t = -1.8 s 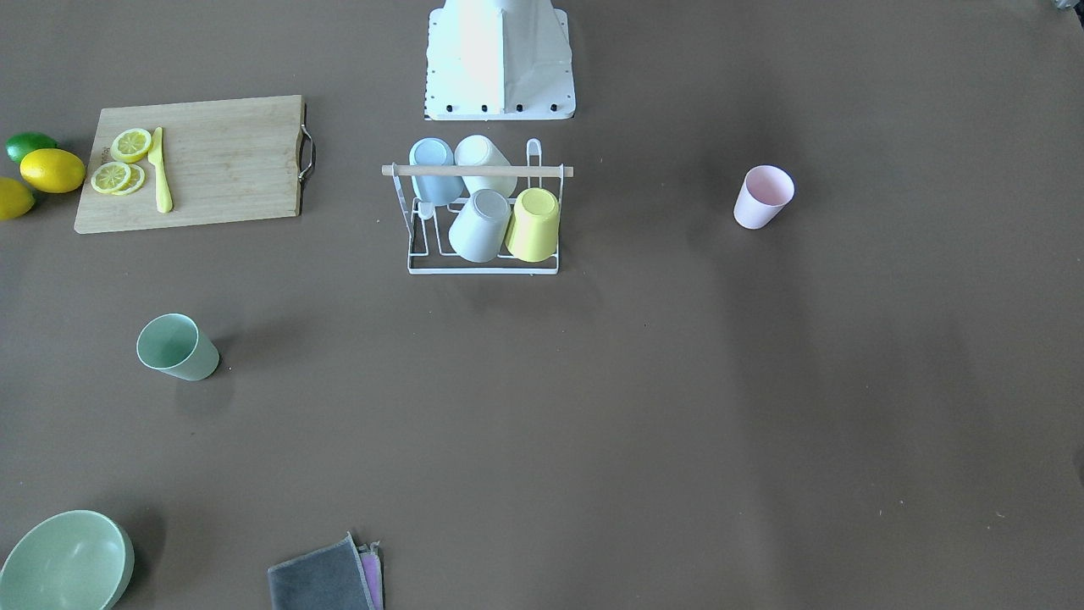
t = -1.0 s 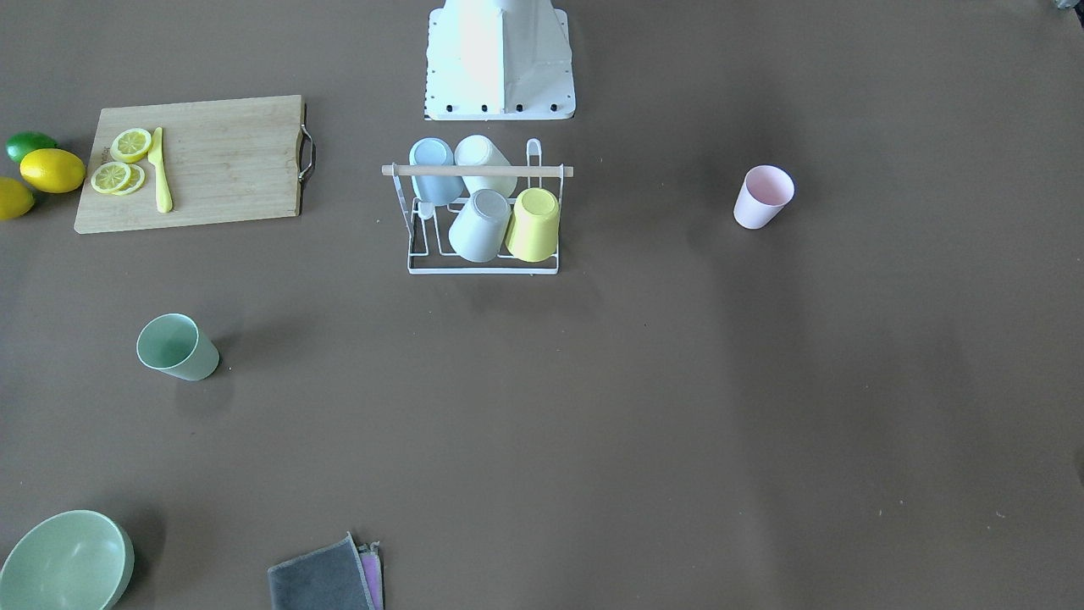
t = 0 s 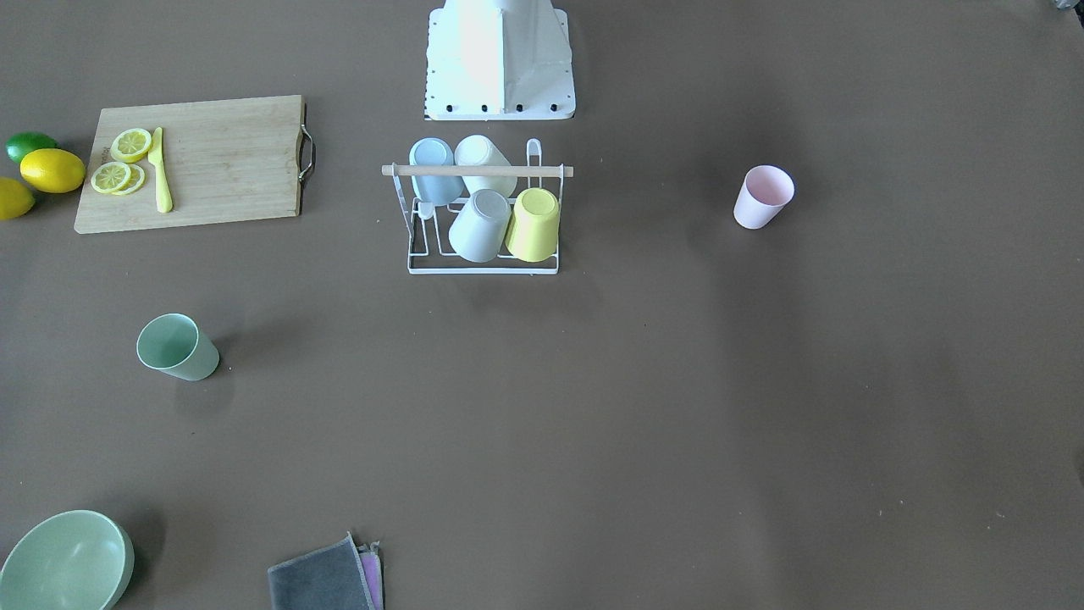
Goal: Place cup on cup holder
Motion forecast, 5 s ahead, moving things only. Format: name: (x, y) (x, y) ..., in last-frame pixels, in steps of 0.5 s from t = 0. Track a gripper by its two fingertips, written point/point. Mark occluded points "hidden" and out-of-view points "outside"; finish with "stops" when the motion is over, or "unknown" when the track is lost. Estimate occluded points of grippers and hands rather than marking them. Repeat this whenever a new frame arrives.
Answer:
robot's left gripper: outside outside outside/(1046, 184) (1077, 231)/(1004, 206) (1010, 255)/(933, 228) (933, 247)/(858, 222) (870, 223)/(803, 197) (815, 210)/(757, 181) (787, 217)/(739, 181) (765, 218)/(722, 181) (761, 228)/(721, 191)
robot's right gripper: outside outside outside outside outside outside outside outside outside (28, 302)/outside (91, 295)/(9, 332)

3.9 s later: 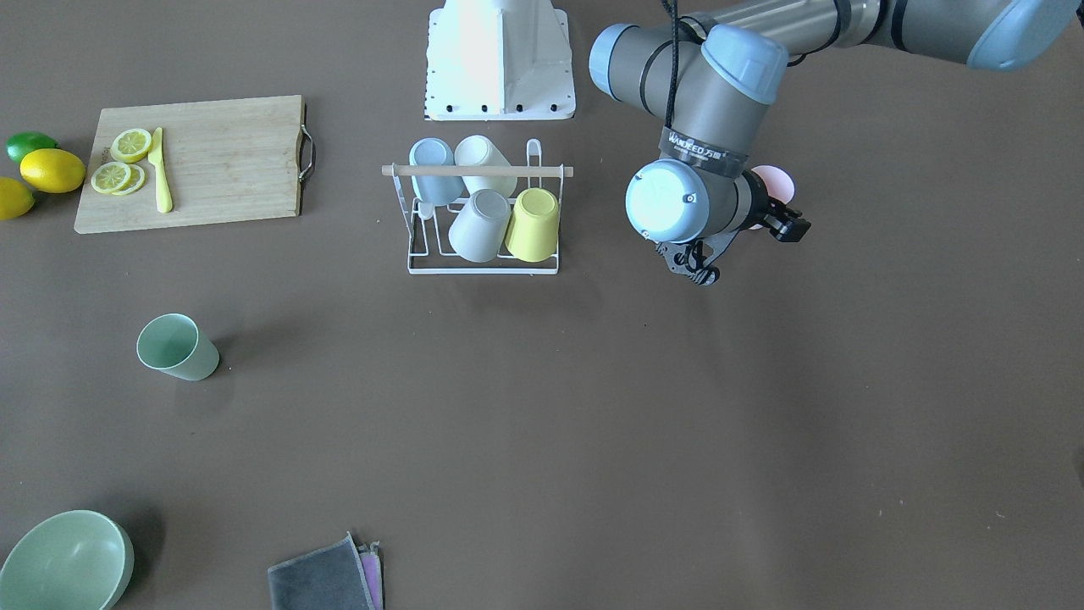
robot's left gripper: (794, 215)/(744, 180) (770, 218)/(726, 181) (760, 225)/(719, 189) (767, 226)/(727, 190) (765, 219)/(727, 183) (774, 217)/(736, 182) (783, 218)/(746, 183) (794, 213)/(757, 178) stops
robot's right gripper: outside (12, 302)/outside (70, 299)/outside (128, 292)/(47, 330) (172, 293)/(94, 332) (192, 299)/(116, 336) (203, 307)/(130, 343) (215, 330)/(147, 375) (208, 335)/(144, 382) (212, 329)/(154, 380) (207, 321)/(153, 372)

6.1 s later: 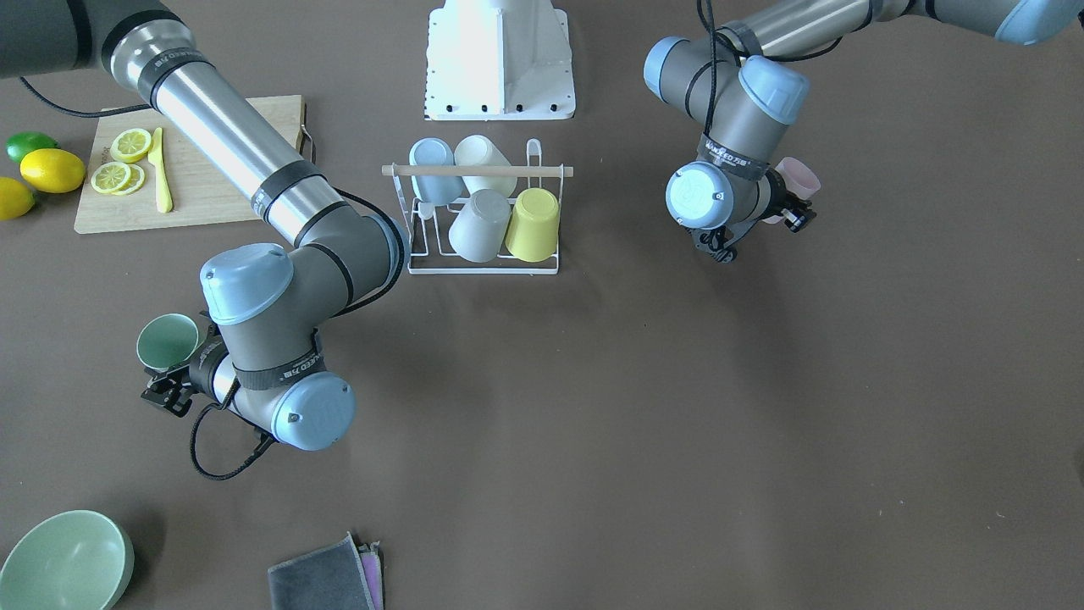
pink cup: (789, 190) (834, 204) (839, 218) (836, 226) (827, 229) (807, 244) (787, 258) (770, 254) (753, 249) (705, 207) (621, 123)
mint green cup: (178, 347) (178, 347) (178, 347) (178, 347) (178, 347) (178, 347) (178, 347) (175, 343) (173, 338) (196, 337) (249, 341)
robot's left gripper: (804, 203)/(775, 176) (850, 218)/(816, 189) (873, 232)/(835, 201) (857, 252)/(817, 221) (863, 247)/(821, 217) (848, 265)/(803, 237) (814, 291)/(769, 263) (770, 297)/(726, 267) (764, 294)/(721, 264) (717, 258)/(676, 227) (584, 153)/(563, 121)
robot's right gripper: (204, 318)/(155, 371) (201, 320)/(154, 374) (198, 321)/(154, 376) (197, 322)/(154, 377) (196, 322)/(157, 378) (195, 324)/(158, 380) (194, 322)/(160, 377) (186, 326)/(161, 369) (182, 322)/(156, 365) (202, 306)/(174, 350) (254, 312)/(228, 358)

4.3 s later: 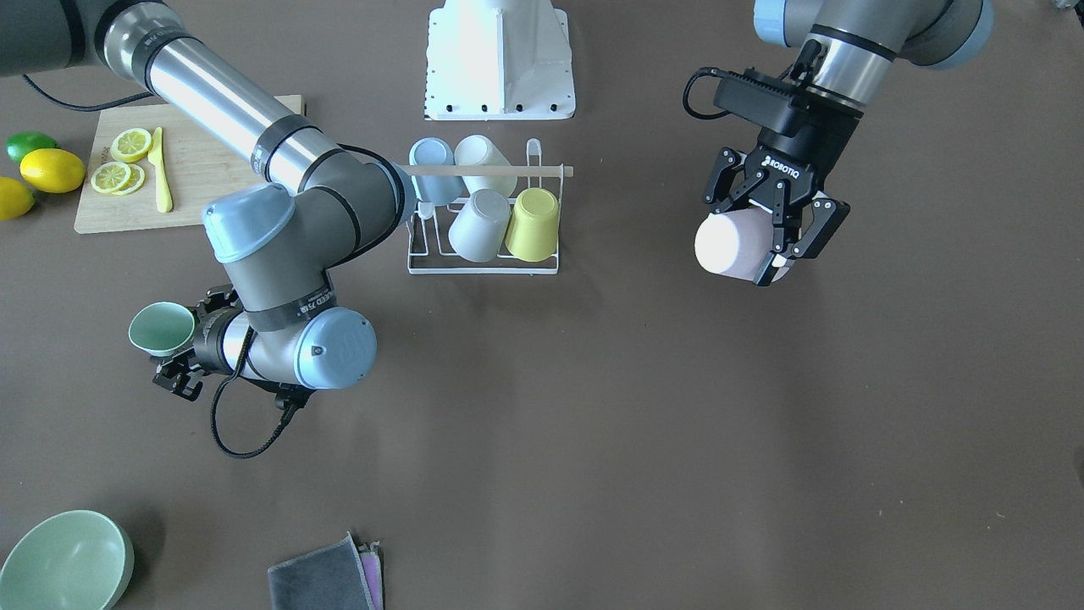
pink cup: (744, 246) (660, 162) (577, 79) (537, 46) (536, 62) (533, 82) (530, 90) (527, 87) (525, 90) stops
mint green cup: (171, 336) (224, 339) (278, 342) (314, 337) (323, 322) (319, 306) (318, 298) (337, 291) (361, 262) (390, 228) (407, 195)
robot's left gripper: (756, 284)/(712, 254) (645, 205)/(614, 174) (539, 95)/(527, 61) (515, 63)/(511, 29) (514, 82)/(513, 60) (507, 98)/(507, 84) (511, 105)/(511, 87) stops
robot's right gripper: (187, 316)/(160, 359) (231, 304)/(203, 349) (276, 318)/(253, 366) (335, 313)/(313, 363) (337, 301)/(315, 351) (338, 282)/(313, 333) (335, 284)/(305, 336) (365, 272)/(335, 324) (385, 244)/(360, 295) (413, 210)/(391, 260) (434, 172)/(418, 218)

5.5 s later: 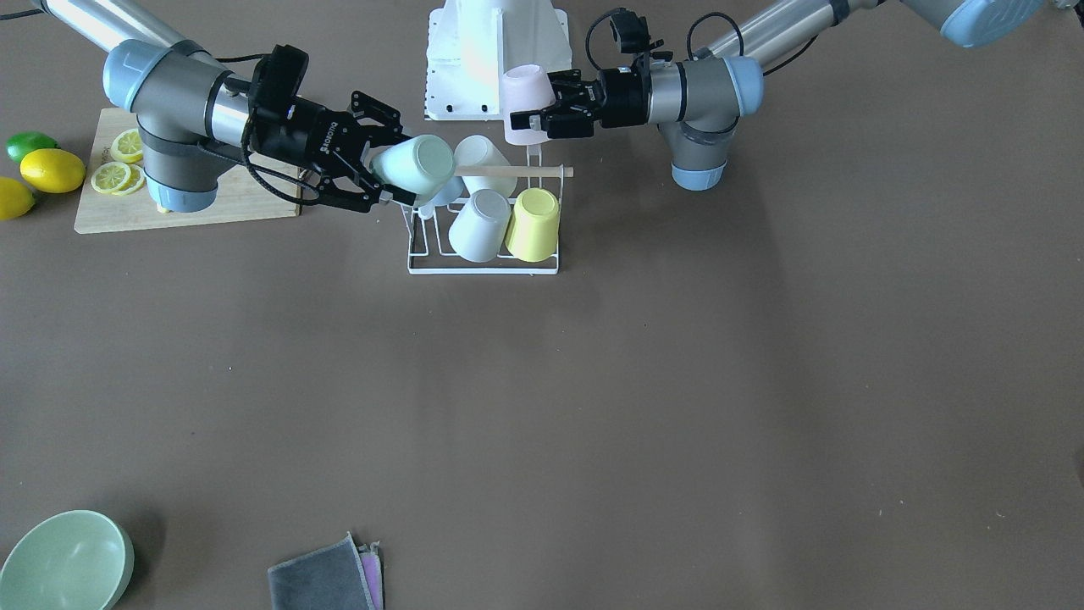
pink cup: (528, 105) (529, 111) (530, 117) (530, 122) (531, 138) (533, 158) stops
mint green cup: (413, 166) (415, 170) (417, 175) (423, 185) (425, 190) (424, 193) (423, 193) (425, 200) (426, 211) (428, 222) (429, 225)
robot's left gripper: (510, 120)/(508, 99) (513, 129)/(510, 107) (513, 134)/(510, 111) (513, 138)/(509, 113) (514, 144)/(510, 119) (519, 147)/(513, 115) (518, 147)/(512, 114) (515, 141)/(509, 109) (504, 139)/(497, 106) (523, 168)/(513, 132) (586, 231)/(568, 190)
robot's right gripper: (432, 154)/(418, 198) (431, 161)/(418, 203) (435, 165)/(421, 206) (443, 173)/(430, 215) (441, 178)/(428, 219) (440, 180)/(426, 221) (440, 179)/(427, 220) (437, 170)/(420, 224) (435, 167)/(416, 225) (373, 184)/(354, 247) (276, 218)/(246, 285)

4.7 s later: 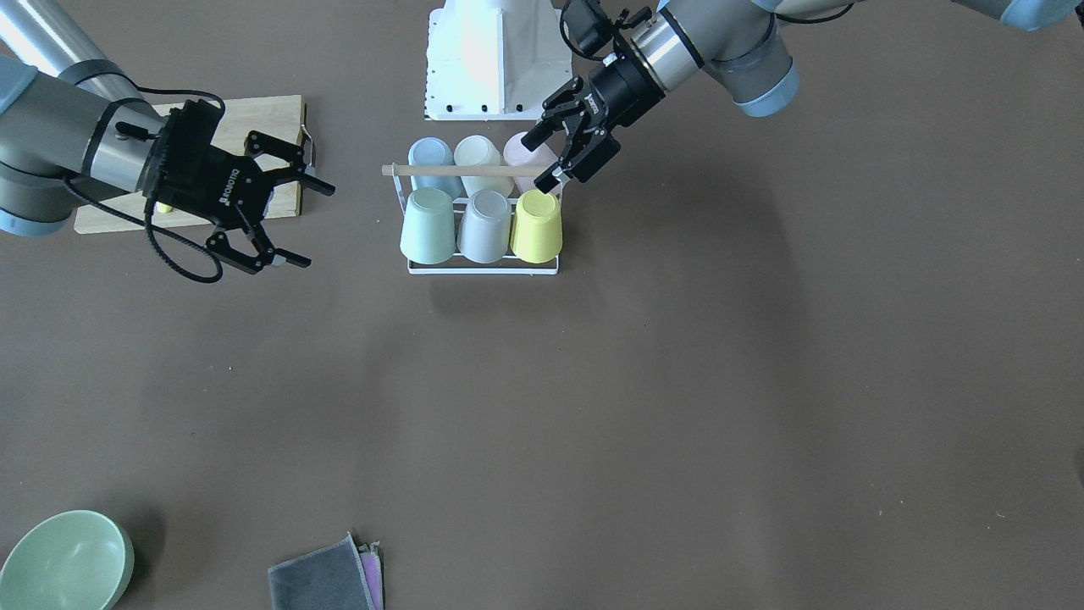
robot's left gripper: (539, 188)/(527, 150) (619, 253)/(596, 213) (723, 297)/(687, 260) (849, 306)/(797, 271) (961, 270)/(896, 237) outside/(1026, 188) outside outside stops
robot's right gripper: (335, 196)/(313, 262) (249, 235)/(213, 300) (153, 294)/(94, 340) (0, 323)/outside outside outside outside outside outside outside outside

